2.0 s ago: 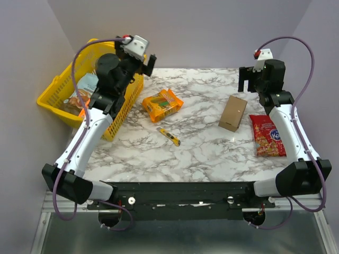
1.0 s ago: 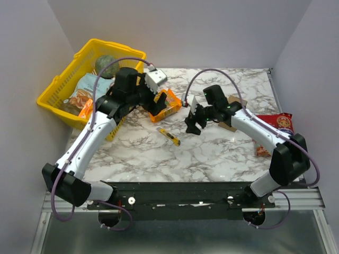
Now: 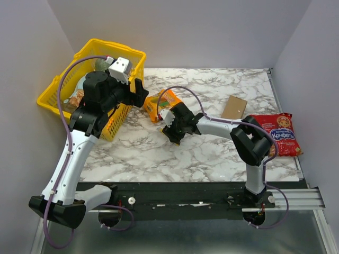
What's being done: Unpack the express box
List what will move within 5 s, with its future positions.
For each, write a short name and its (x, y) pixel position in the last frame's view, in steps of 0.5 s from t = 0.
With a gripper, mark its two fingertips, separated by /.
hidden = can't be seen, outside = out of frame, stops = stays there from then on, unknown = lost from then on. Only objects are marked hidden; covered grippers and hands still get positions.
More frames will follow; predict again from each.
yellow utility knife: (169, 137) (171, 136) (180, 127) (187, 120) (187, 120) (186, 121) (186, 122) (185, 121) (184, 121) (185, 123) (190, 123)
robot's left gripper: (130, 84)/(148, 91) (136, 87)/(150, 94) (158, 95)/(165, 102) (149, 100)/(157, 106) (142, 98)/(152, 104) (142, 99)/(152, 105) (143, 100)/(153, 105) (144, 99)/(154, 104) (144, 98)/(154, 103) (145, 97)/(155, 103) (162, 100)/(168, 109)
robot's right gripper: (170, 141)/(174, 133) (175, 136)/(176, 134) (192, 110)/(192, 110) (183, 115)/(191, 105) (180, 122)/(192, 116) (183, 126)/(194, 119) (181, 126)/(190, 119) (181, 128)/(188, 123) (182, 127)/(186, 124) (188, 127)/(191, 124) (192, 115)/(193, 113)

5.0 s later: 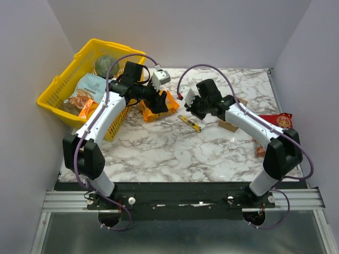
yellow utility knife: (190, 123) (190, 123) (190, 123) (189, 123) (188, 122) (180, 118) (176, 119) stops
robot's left gripper: (162, 100)/(168, 110) (155, 106)/(163, 113) (151, 108)/(160, 115) (152, 106)/(161, 113) (152, 105)/(161, 112) (159, 107)/(166, 112) (152, 108)/(161, 114) (143, 111)/(152, 116) (165, 123)/(171, 127) (174, 118)/(183, 122) (171, 121)/(179, 125)
robot's right gripper: (193, 113)/(193, 113) (189, 129)/(192, 123) (190, 126)/(192, 121) (191, 126)/(193, 121) (193, 125)/(193, 125) (195, 117)/(195, 117) (186, 115)/(186, 115) (170, 125)/(170, 125) (194, 94)/(197, 91) (203, 103)/(210, 99) (210, 102)/(216, 98)

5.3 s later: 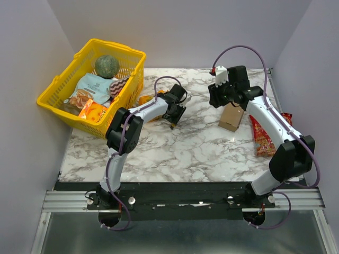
yellow utility knife: (176, 119) (174, 128) (173, 133) (176, 128) (177, 126) (178, 119) (180, 105) (182, 99) stops
robot's left gripper: (172, 122)/(176, 124) (168, 131)/(170, 133) (165, 138)/(166, 140) (167, 131)/(168, 134) (169, 130)/(170, 132) (169, 115)/(174, 125) (167, 101)/(172, 109) (172, 97)/(175, 105) (173, 102)/(175, 107) (175, 105)/(176, 107) (177, 107)/(177, 108)
robot's right gripper: (210, 103)/(217, 99) (201, 114)/(207, 109) (187, 122)/(191, 119) (181, 129)/(183, 127) (180, 127)/(181, 127) (182, 124)/(182, 124) (187, 104)/(187, 103) (186, 102)/(186, 101) (186, 102)/(186, 101) (186, 102)/(186, 101) (186, 102)/(187, 97)

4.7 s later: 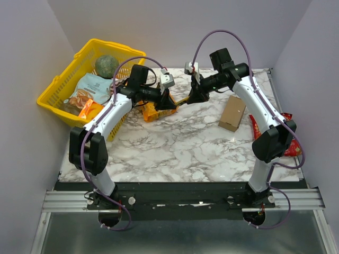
yellow utility knife: (183, 101) (185, 98) (187, 95) (190, 89) (190, 89) (190, 89) (190, 90) (190, 91) hidden hidden (268, 99)
robot's left gripper: (177, 106)/(177, 107) (176, 107)/(176, 107) (182, 101)/(182, 102) (187, 95)/(187, 96) (188, 95)/(188, 95) (188, 94)/(189, 95) (189, 95)/(189, 96) (188, 95)/(189, 96) (200, 91)/(205, 98) (227, 100)/(233, 106) (229, 115)/(235, 121)
robot's right gripper: (186, 102)/(186, 101) (191, 91)/(193, 84) (190, 96)/(191, 89) (189, 96)/(189, 90) (189, 94)/(189, 90) (188, 92)/(189, 89) (188, 91)/(188, 90) (188, 92)/(189, 91) (243, 64)/(245, 63) (272, 90)/(274, 91) (268, 96)/(271, 97)

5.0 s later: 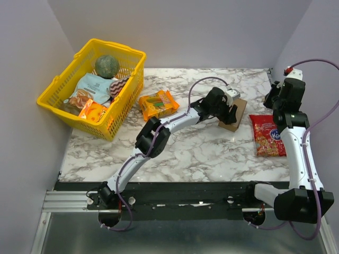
yellow utility knife: (268, 99) (261, 104) (242, 113) (219, 109) (215, 96) (216, 90) (211, 99) (207, 107) (204, 100) (202, 102) (201, 104)
brown cardboard box: (233, 114) (216, 128) (210, 128) (201, 126) (197, 125) (197, 125) (198, 128) stops
robot's left gripper: (229, 115)/(235, 121) (209, 132)/(215, 136) (191, 129)/(191, 129) (179, 137)/(179, 137) (177, 118)/(182, 123) (189, 105)/(195, 108) (188, 115)/(192, 116) stops
robot's right gripper: (268, 96)/(271, 97) (260, 104)/(263, 104) (242, 119)/(244, 119) (215, 110)/(217, 110) (216, 96)/(218, 95) (213, 86)/(215, 85) (210, 101)/(211, 100) (204, 104)/(206, 103) (200, 100)/(202, 99) (198, 102)/(199, 101) (196, 105)/(198, 104)

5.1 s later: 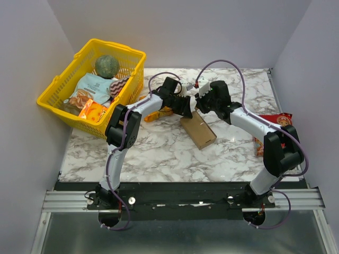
robot's left gripper: (188, 116)/(192, 117) (188, 116)/(191, 117) (189, 117)/(192, 118) (189, 117)/(192, 118) (189, 117)/(192, 118) (188, 117)/(190, 117) (182, 113)/(182, 113) (191, 117)/(191, 117) (192, 120)/(192, 120) stops
robot's right gripper: (196, 105)/(198, 104) (197, 107)/(199, 106) (199, 111)/(201, 109) (200, 112)/(202, 111) (201, 114)/(203, 113) (202, 116)/(204, 115) (196, 112)/(198, 111) stops

